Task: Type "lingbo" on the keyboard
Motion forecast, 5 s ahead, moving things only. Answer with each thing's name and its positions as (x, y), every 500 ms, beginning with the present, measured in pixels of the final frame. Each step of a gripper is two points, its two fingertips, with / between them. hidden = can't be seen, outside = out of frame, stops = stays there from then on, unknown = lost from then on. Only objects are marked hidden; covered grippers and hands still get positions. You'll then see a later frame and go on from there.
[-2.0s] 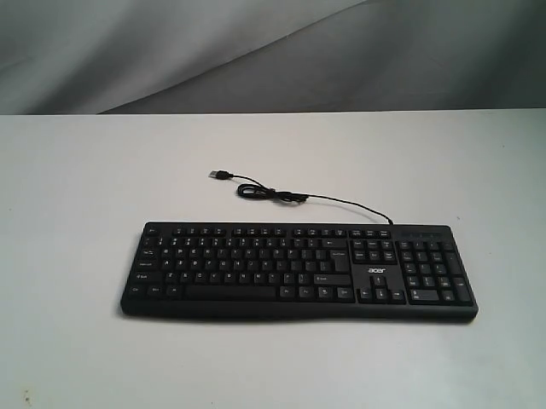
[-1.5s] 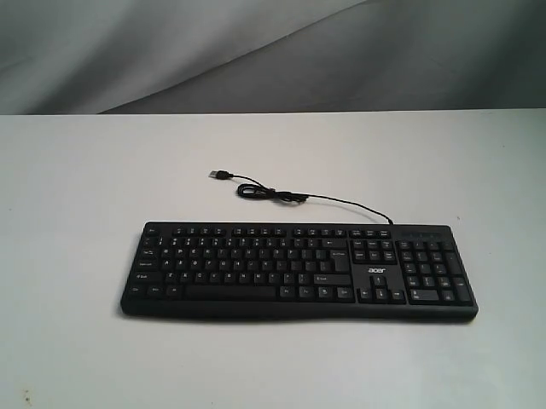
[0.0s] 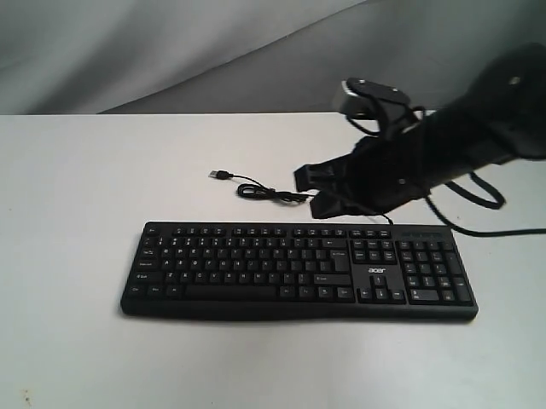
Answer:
robot's right gripper: (319, 212)/(319, 212) (274, 241)/(274, 241) (273, 253)/(273, 253) (274, 256)/(274, 256) (273, 261)/(273, 261) (273, 266)/(273, 266) (256, 235)/(256, 235) (255, 243)/(255, 243) (257, 241)/(257, 241) (257, 240)/(257, 240) (258, 249)/(258, 249)

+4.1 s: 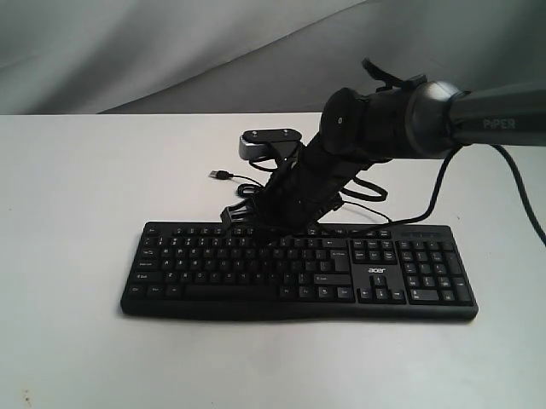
robot's right gripper: (257, 240)/(257, 240) (257, 240)/(257, 240) (258, 249)/(258, 249) (259, 253)/(259, 253) (255, 236)/(255, 236) (234, 259)/(234, 259) (237, 267)/(237, 267) (233, 273)/(233, 273) (235, 277)/(235, 277) (218, 247)/(218, 247) (216, 255)/(216, 255)

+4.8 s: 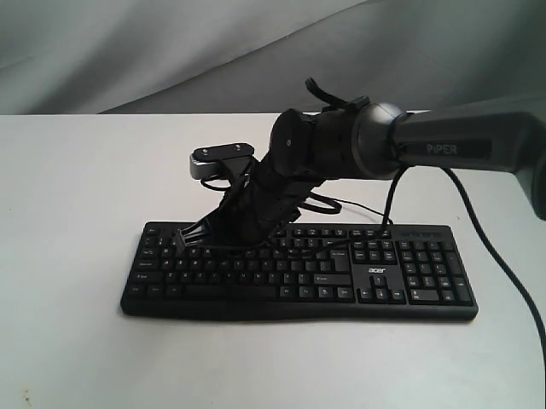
robot's right gripper: (216, 256)/(216, 256) (216, 261)/(216, 261) (216, 265)/(216, 265) (213, 250)/(213, 250) (226, 268)/(226, 268) (220, 265)/(220, 265) (222, 269)/(222, 269) (221, 267)/(221, 267) (221, 267)/(221, 267) (222, 275)/(222, 275) (237, 229)/(237, 229)

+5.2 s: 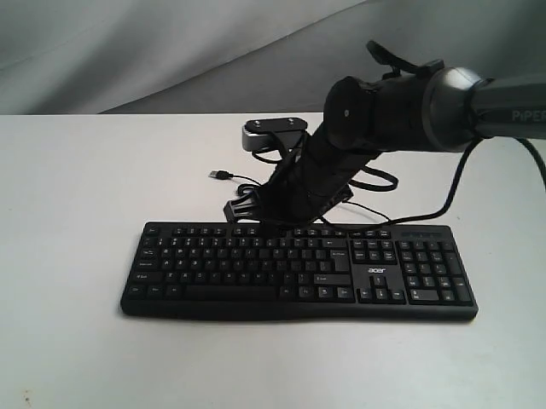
robot's right gripper: (263, 234)/(263, 234) (274, 246)/(274, 246) (271, 242)/(271, 242) (271, 246)/(271, 246) (272, 251)/(272, 251) (267, 189)/(267, 189) (308, 154)/(308, 154) (365, 45)/(365, 45) outside outside outside

